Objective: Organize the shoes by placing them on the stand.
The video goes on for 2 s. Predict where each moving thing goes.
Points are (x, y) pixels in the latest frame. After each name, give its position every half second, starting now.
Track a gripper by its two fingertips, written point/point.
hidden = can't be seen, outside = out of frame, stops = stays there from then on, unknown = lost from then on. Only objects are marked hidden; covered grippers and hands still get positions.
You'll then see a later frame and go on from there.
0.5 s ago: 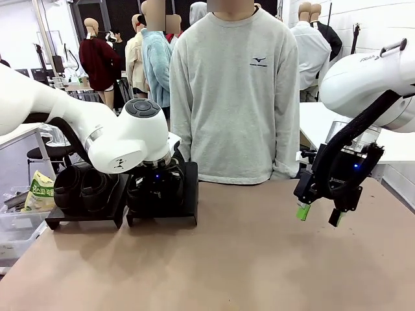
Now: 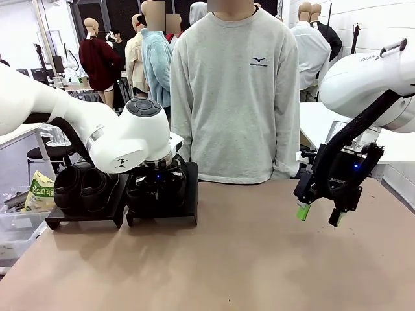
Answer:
robot's left gripper: (168, 195)/(160, 196) (171, 184)/(150, 188) (175, 175)/(146, 180) stops

